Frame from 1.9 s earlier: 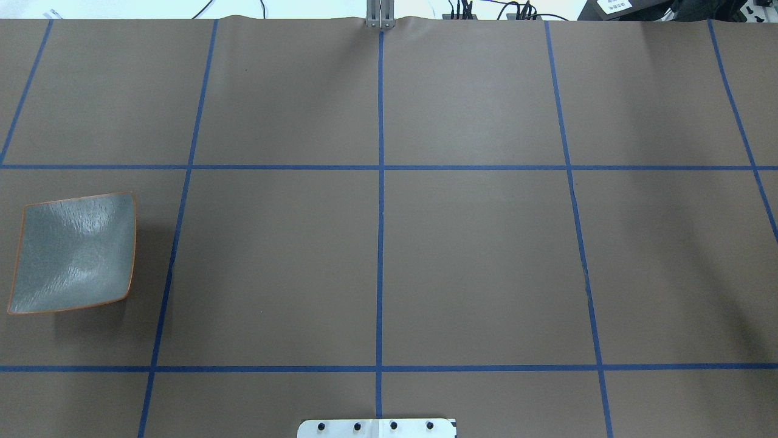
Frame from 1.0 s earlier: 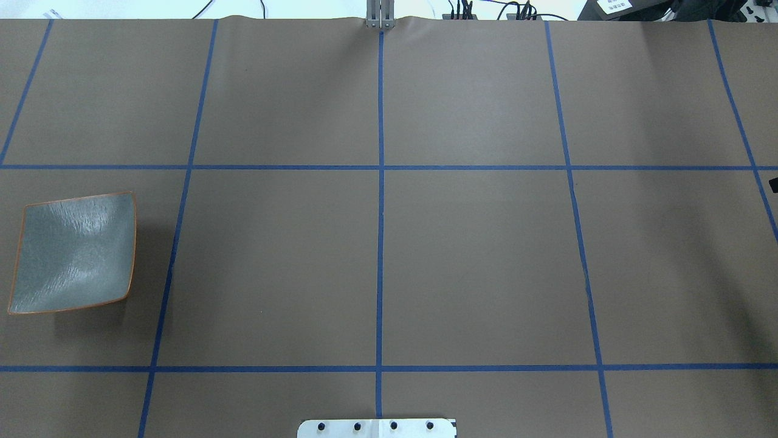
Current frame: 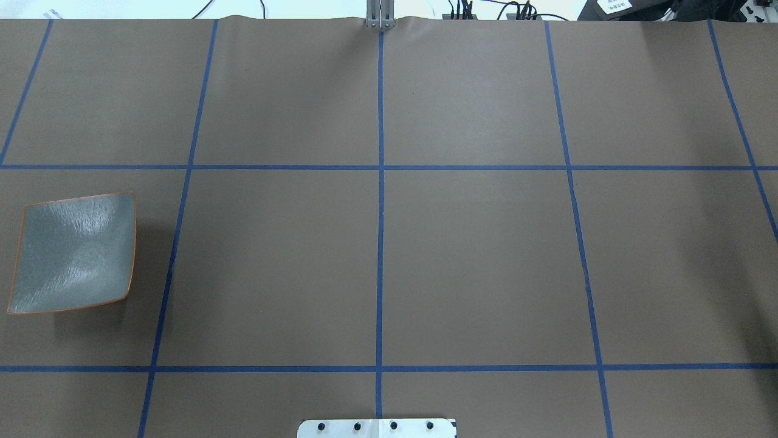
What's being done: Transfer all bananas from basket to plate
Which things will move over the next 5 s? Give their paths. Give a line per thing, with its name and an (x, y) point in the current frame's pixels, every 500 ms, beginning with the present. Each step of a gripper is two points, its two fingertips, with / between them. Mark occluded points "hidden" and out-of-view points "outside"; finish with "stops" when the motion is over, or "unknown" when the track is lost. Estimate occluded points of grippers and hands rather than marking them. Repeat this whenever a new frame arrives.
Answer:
yellow banana with dark tip: hidden hidden hidden hidden hidden hidden hidden (676, 124) (599, 141) (513, 161) (437, 178)
robot's left gripper: outside outside outside outside outside outside outside (91, 140)/(136, 141) (236, 144)/(280, 141) (288, 151)/(334, 140) (328, 148)/(374, 133)
robot's right gripper: outside outside outside outside outside outside outside (697, 154)/(716, 149) (571, 166)/(589, 159) (486, 189)/(505, 180) (434, 207)/(453, 196)

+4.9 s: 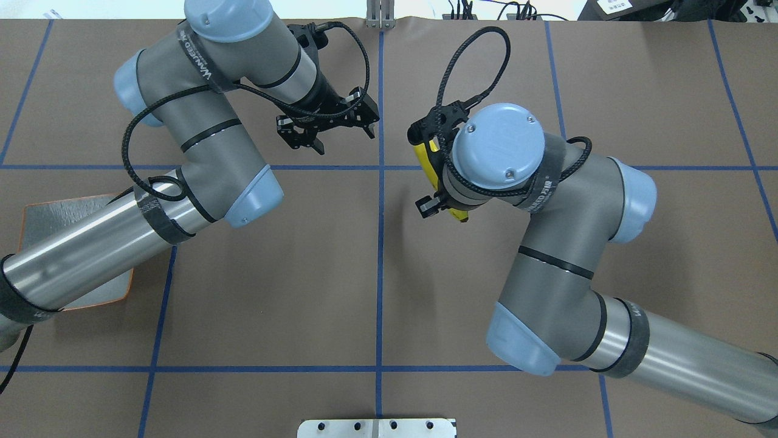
yellow banana with dark tip: (439, 178) (424, 181) (409, 184) (404, 184) (399, 182) (353, 193) (240, 214) (105, 236) (74, 243) stops
robot's left gripper: (322, 150)/(368, 136) (348, 142)/(392, 122) (360, 154)/(404, 132) (370, 163)/(410, 143) (385, 164)/(403, 155) (348, 173)/(366, 164) (214, 187)/(231, 182) (107, 212)/(125, 210) (68, 221)/(86, 220) (58, 222)/(84, 220) (42, 214)/(85, 210)
robot's right gripper: (440, 205)/(458, 195) (422, 209)/(440, 198) (413, 209)/(432, 198) (410, 208)/(428, 196) (410, 208)/(434, 192) (450, 215)/(496, 188) (515, 195)/(565, 178) (545, 184)/(596, 170) (550, 183)/(601, 171) (553, 179)/(605, 167) (573, 169)/(626, 156)

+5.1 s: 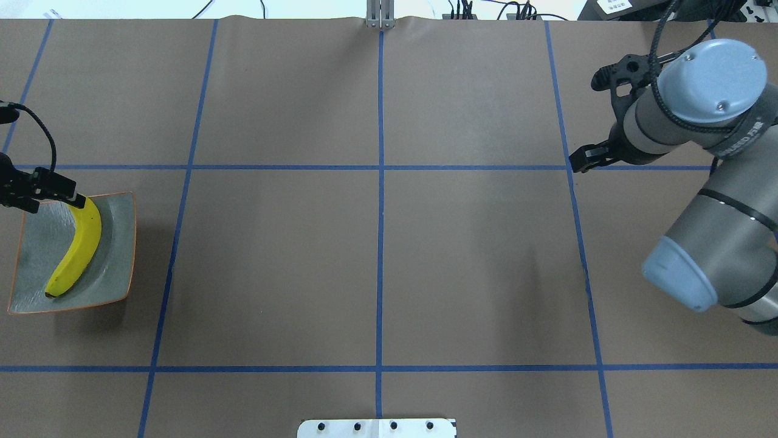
robot's right gripper: (581, 168)/(633, 154) (662, 156)/(714, 146) outside outside outside outside outside outside outside stops

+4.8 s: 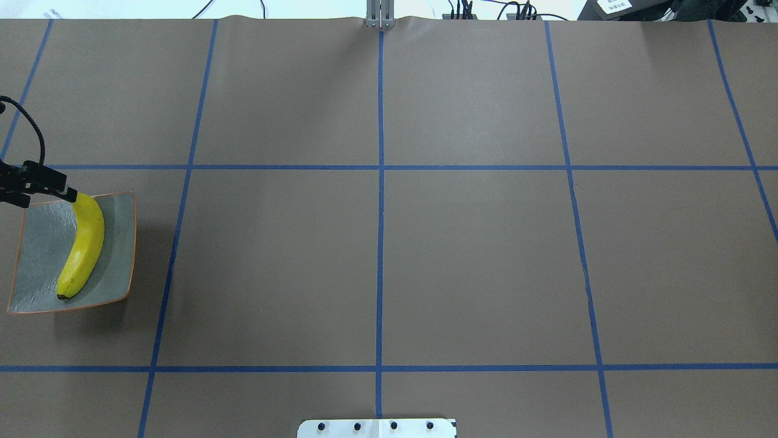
greenish-yellow banana: hidden hidden hidden hidden hidden hidden hidden (776, 107) (640, 144) (524, 174) (476, 186)
robot's left gripper: (30, 202)/(74, 198) (30, 202)/(74, 198) (30, 202)/(74, 197) (29, 199)/(73, 194) (29, 199)/(73, 194) (32, 198)/(76, 193) (58, 180)/(100, 175) (114, 143)/(154, 135) (208, 139)/(248, 134) (262, 144)/(301, 143) (317, 173)/(356, 174)
robot's right gripper: outside outside outside outside outside outside outside (768, 116)/outside (634, 110)/(650, 116) (522, 137)/(539, 143) (478, 145)/(495, 151)

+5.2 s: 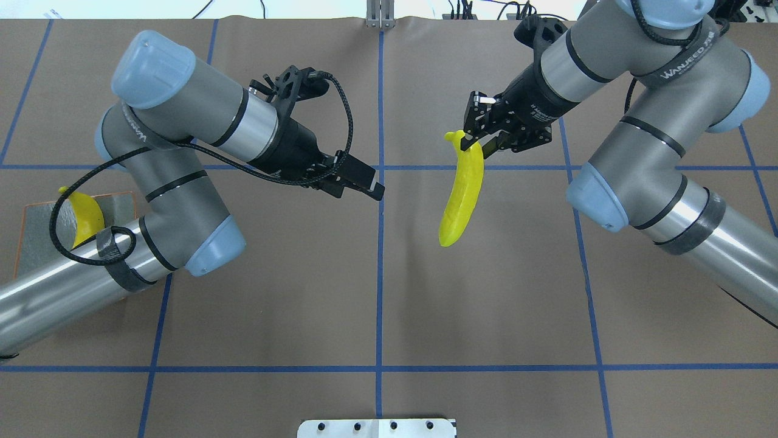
greenish-yellow banana: (463, 189) (423, 200) (412, 203) (405, 206) (395, 205) (333, 188) (271, 172) (223, 148) (187, 125) (147, 118) (101, 134)
robot's left gripper: (336, 187)/(373, 190) (381, 211)/(420, 217) (393, 217)/(432, 224) (398, 218)/(433, 223) (412, 222)/(428, 224) (392, 218)/(407, 218) (286, 187)/(300, 185) (238, 171)/(251, 169) (199, 137)/(212, 138) (159, 135)/(175, 139) (101, 140)/(120, 147)
robot's right gripper: (464, 147)/(482, 154) (422, 158)/(440, 164) (407, 160)/(425, 167) (404, 161)/(423, 168) (403, 160)/(428, 169) (425, 149)/(474, 168) (465, 140)/(511, 159) (476, 137)/(522, 155) (472, 143)/(517, 160) stops

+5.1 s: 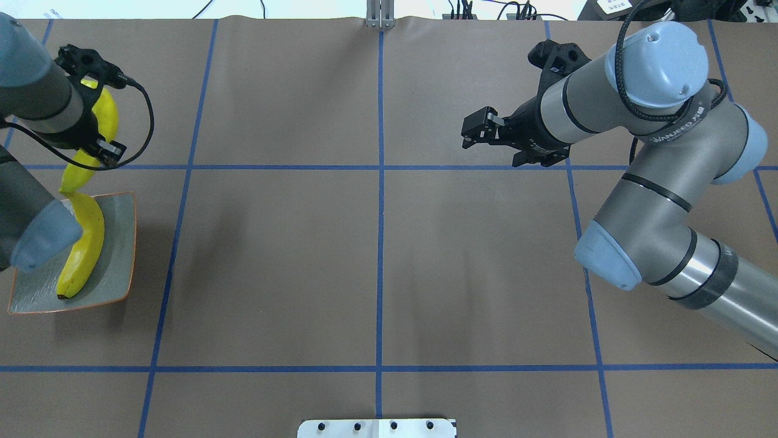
greenish-yellow banana: (95, 136) (94, 176) (94, 215) (94, 255) stops
robot's left gripper: (94, 144)/(114, 152) (75, 201)/(95, 210) (74, 243)/(94, 253) (71, 263)/(90, 273) (71, 267)/(91, 278) (63, 257)/(109, 282) (90, 234)/(140, 260) (142, 209)/(193, 227) (135, 178)/(186, 189) (109, 167)/(160, 173) (105, 167)/(156, 173)
robot's right gripper: (466, 145)/(512, 161) (464, 144)/(510, 161) (464, 145)/(509, 162) (464, 146)/(510, 162) (464, 146)/(509, 162) (463, 146)/(509, 162) (483, 142)/(528, 159) (562, 132)/(608, 148) (689, 143)/(739, 148) outside outside

